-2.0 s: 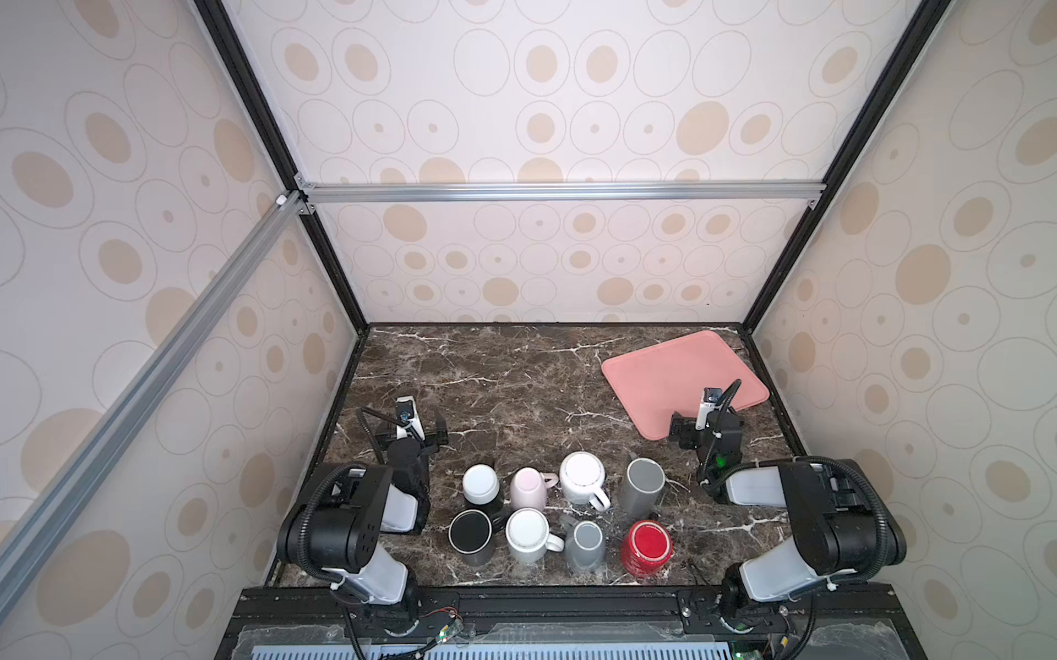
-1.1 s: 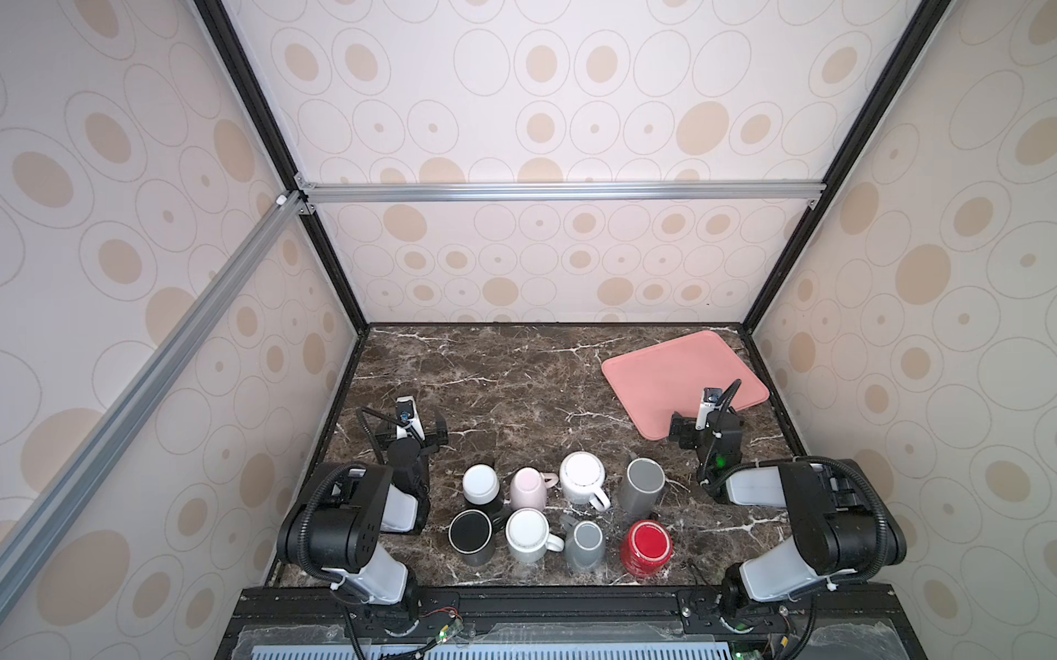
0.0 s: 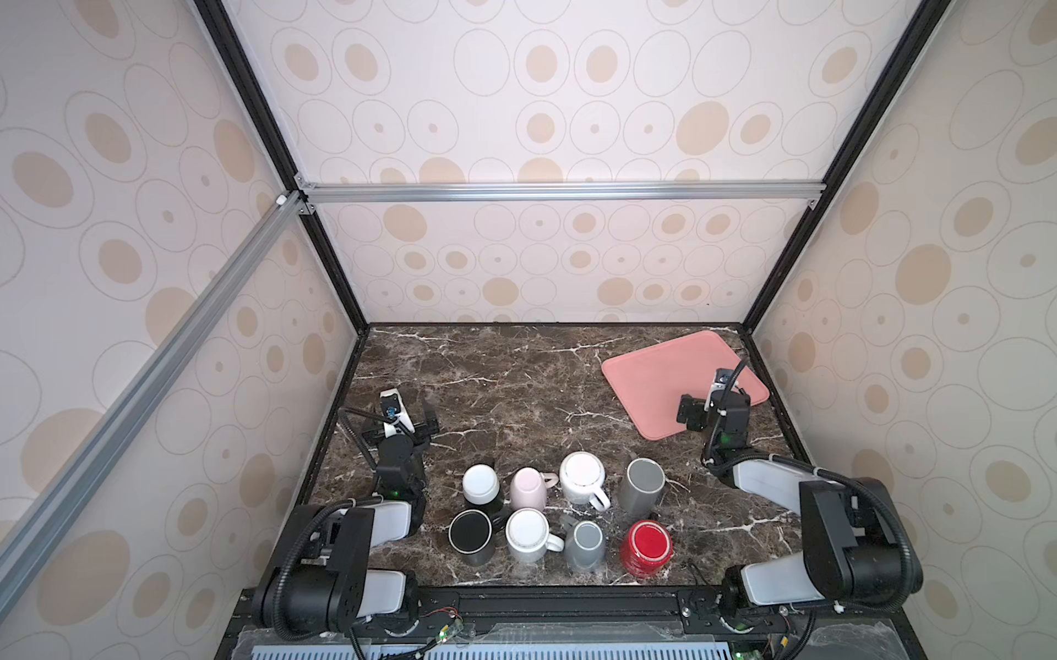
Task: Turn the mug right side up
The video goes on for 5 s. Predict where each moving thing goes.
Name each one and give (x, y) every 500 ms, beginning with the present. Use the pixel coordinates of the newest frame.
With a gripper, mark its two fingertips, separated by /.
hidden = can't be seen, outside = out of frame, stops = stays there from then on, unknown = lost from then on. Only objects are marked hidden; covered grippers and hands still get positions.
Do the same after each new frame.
pink tray: (684, 383) (684, 383) (684, 383) (684, 383) (669, 384) (613, 381) (598, 382) (593, 383) (593, 383) (589, 380) (575, 372)
robot's left gripper: (376, 406)/(419, 395) (357, 404)/(387, 375) (376, 392)/(398, 372) (419, 390)/(441, 377) (433, 394)/(454, 382) (436, 397)/(457, 385) (434, 399)/(461, 385) (437, 398)/(464, 385) (441, 396)/(467, 383) stops
robot's right gripper: (687, 397)/(728, 403) (701, 385)/(728, 402) (624, 402)/(650, 404) (611, 411)/(630, 410) (600, 399)/(603, 399) (539, 391)/(540, 391) (532, 385)/(547, 386) (613, 356)/(645, 361) (650, 373)/(675, 381) (657, 385)/(667, 389) (643, 408)/(643, 408)

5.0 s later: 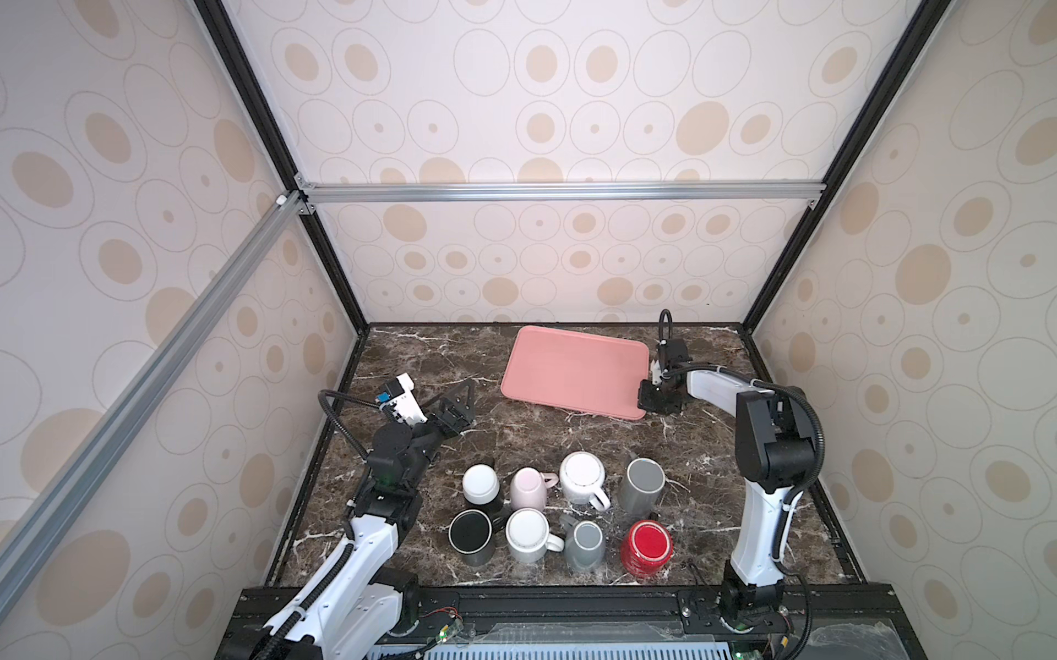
pink tray: (576, 371) (562, 383) (552, 390) stops
tall gray mug: (639, 490) (639, 490) (639, 490) (639, 490) (639, 490) (639, 490) (639, 490) (642, 487) (656, 475) (662, 469) (666, 465)
robot's left gripper: (447, 392)/(471, 380) (446, 394)/(471, 382) (445, 394)/(470, 383) (446, 396)/(470, 384) (447, 394)/(471, 385) (448, 405)/(472, 395) (449, 405)/(472, 394) (449, 404)/(472, 394) (449, 404)/(472, 395) (456, 405)/(480, 397) (553, 390)/(585, 399)
robot's right gripper: (643, 407)/(643, 407) (628, 419)/(628, 419) (624, 414)/(624, 414) (619, 410)/(636, 411) (625, 400)/(658, 401) (629, 459)/(670, 454) (630, 491)/(670, 479) (637, 492)/(677, 480) (657, 490)/(700, 488) (667, 482)/(711, 485) (663, 480)/(706, 485)

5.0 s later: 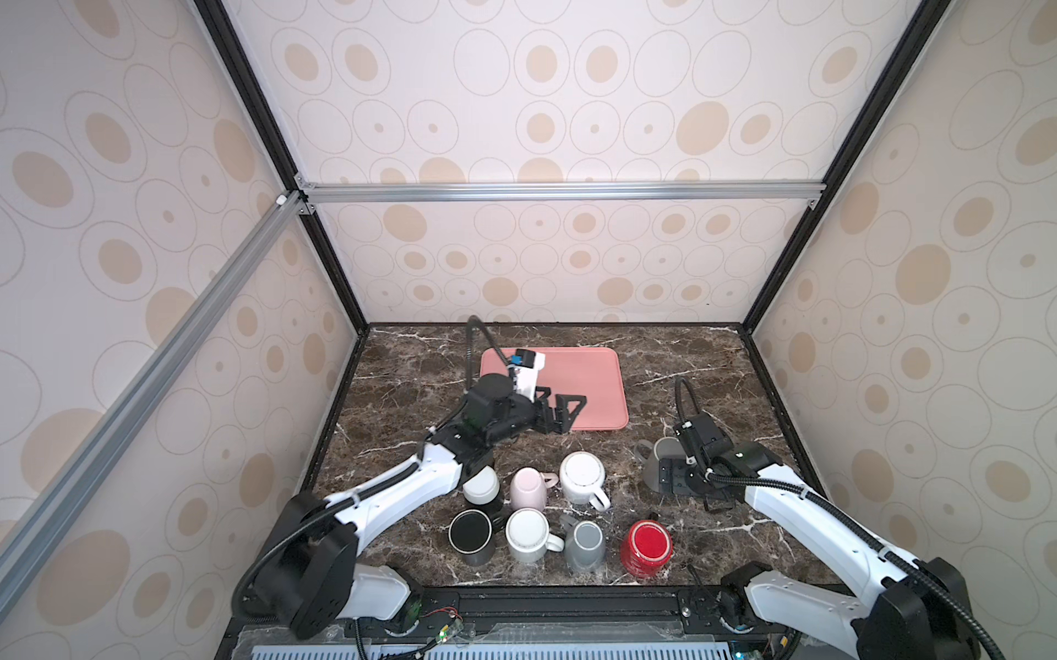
tall gray mug: (666, 465) (666, 463) (667, 462) (671, 460) (671, 460) (671, 457) (658, 452) (646, 447) stops
robot's left gripper: (553, 390)/(584, 399) (612, 405)/(635, 416) (622, 416)/(644, 431) (614, 435)/(635, 450) (601, 423)/(629, 440) (594, 423)/(622, 440) (592, 420)/(620, 437) (585, 420)/(613, 440) (605, 410)/(623, 435) (611, 420)/(623, 442) (625, 429)/(634, 448)
robot's right gripper: (663, 480)/(706, 485) (662, 478)/(704, 484) (664, 475)/(705, 483) (663, 471)/(704, 479) (664, 444)/(705, 455) (656, 438)/(693, 447) (648, 438)/(679, 441) (632, 433)/(666, 433) (643, 414)/(678, 417) (655, 414)/(691, 419) (669, 413)/(706, 421)

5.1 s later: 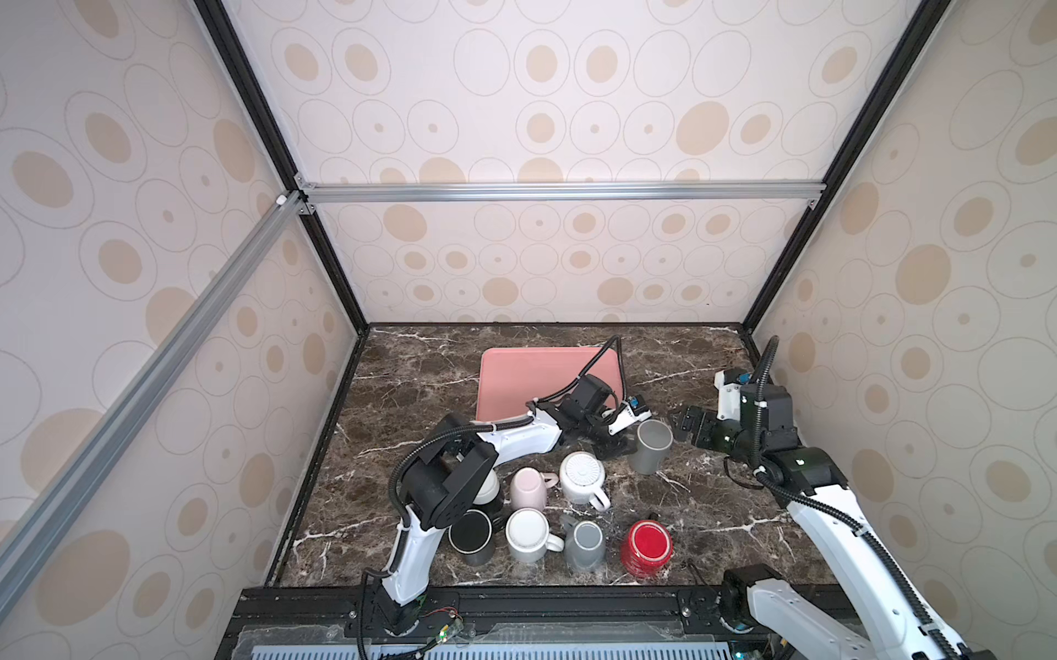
tall gray mug: (651, 446) (653, 447) (656, 447) (660, 447) (663, 448) (664, 449) (652, 422) (576, 370) (551, 364) (542, 350) (543, 345)
robot's left gripper: (629, 432)/(636, 449) (633, 444)/(640, 460) (635, 441)/(640, 453) (641, 443)/(645, 454) (643, 444)/(645, 449) (644, 445)/(645, 449) (632, 420)/(635, 425) (561, 384)/(565, 387) (536, 379)/(539, 382) (534, 371)/(536, 374) (533, 367)/(534, 369)
robot's right gripper: (669, 413)/(706, 421) (669, 413)/(706, 422) (669, 412)/(706, 422) (669, 412)/(706, 423) (669, 412)/(705, 424) (672, 411)/(707, 423) (683, 397)/(714, 404) (650, 388)/(668, 389) (577, 414)/(583, 403) (556, 391)/(555, 374) (544, 378)/(544, 376)

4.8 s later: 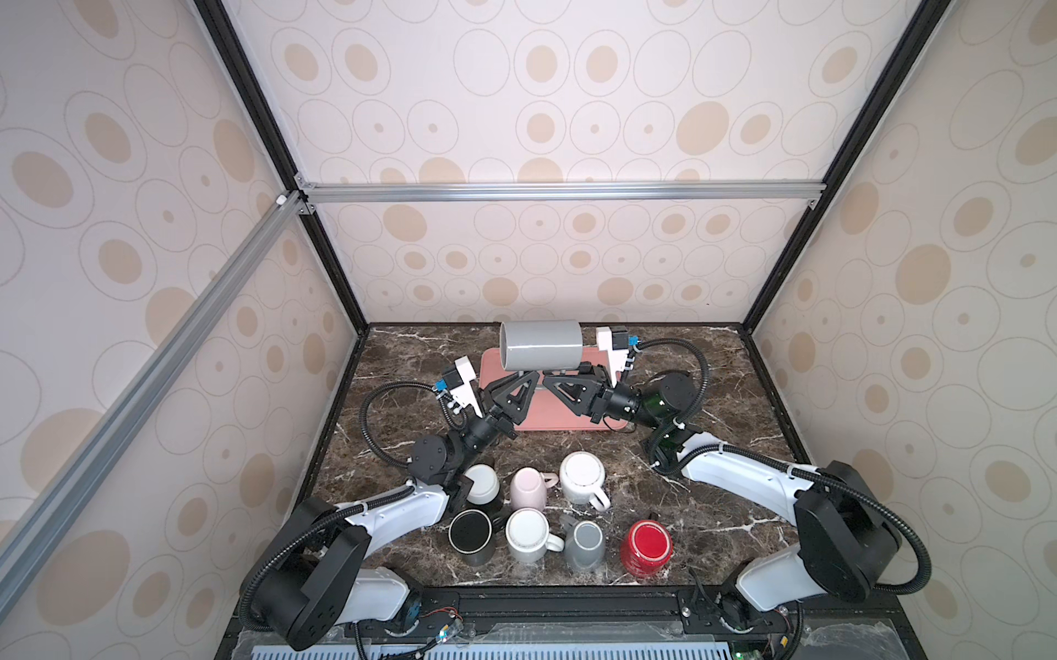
tall gray mug: (542, 346) (545, 343) (565, 358) (601, 350) stops
robot's left gripper: (534, 367)/(535, 370) (512, 360)/(526, 377) (475, 368)/(501, 382) (469, 376)/(500, 385) (469, 377)/(501, 386) (472, 378)/(504, 386) (473, 379)/(505, 387) (470, 383)/(502, 389) (467, 393)/(498, 398) stops
robot's right gripper: (545, 383)/(544, 374) (549, 374)/(549, 372) (571, 381)/(574, 381) (603, 365)/(607, 364) (607, 364)/(611, 363) (606, 365)/(616, 362) (604, 352)/(628, 348) (604, 386)/(629, 384) (587, 464)/(609, 454) (592, 497)/(610, 486) (595, 498)/(606, 491)

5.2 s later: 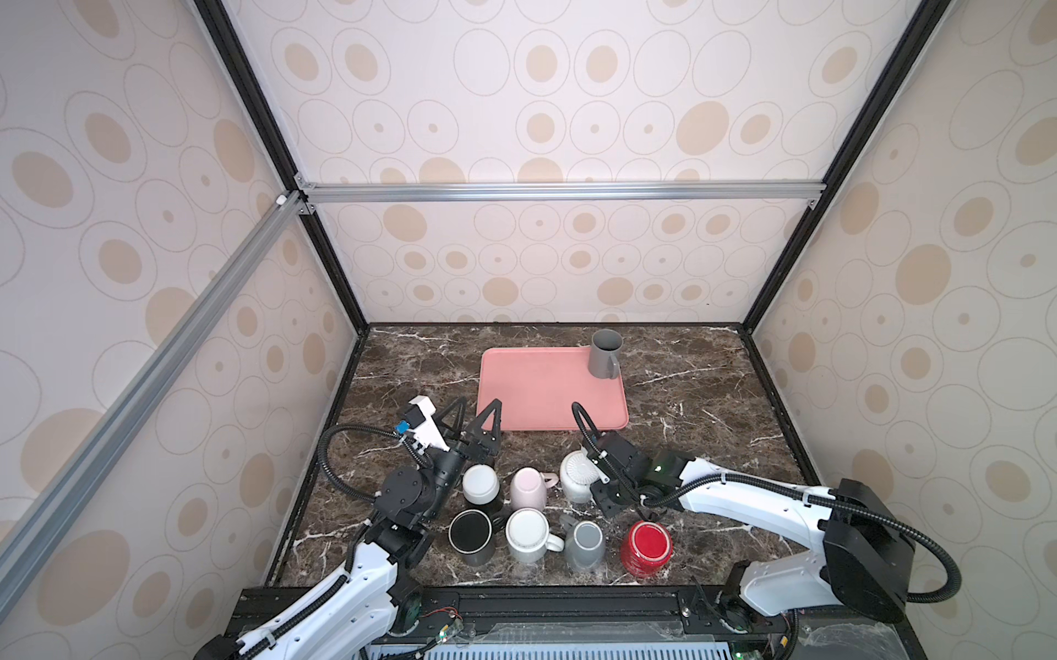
rounded white mug: (583, 477) (586, 473) (593, 460) (584, 415) (555, 353) (534, 342) (527, 355) (527, 358) (534, 358) (551, 354) (565, 351)
robot's left gripper: (466, 396)/(497, 399) (466, 396)/(497, 399) (469, 397)/(500, 400) (480, 397)/(508, 402) (499, 397)/(522, 409) (513, 386)/(528, 400) (522, 384)/(530, 394) (525, 387)/(527, 390) (532, 379)/(535, 381) (549, 362)/(554, 363) (558, 364)/(563, 366)
robot's right gripper: (595, 497)/(606, 490) (598, 494)/(603, 491) (608, 484)/(613, 481) (592, 439)/(596, 438) (563, 377)/(566, 376) (546, 374)/(547, 373) (540, 390)/(540, 388) (537, 393)/(537, 391) (566, 394)/(574, 386) (614, 405)/(631, 400) (634, 414)/(654, 409)

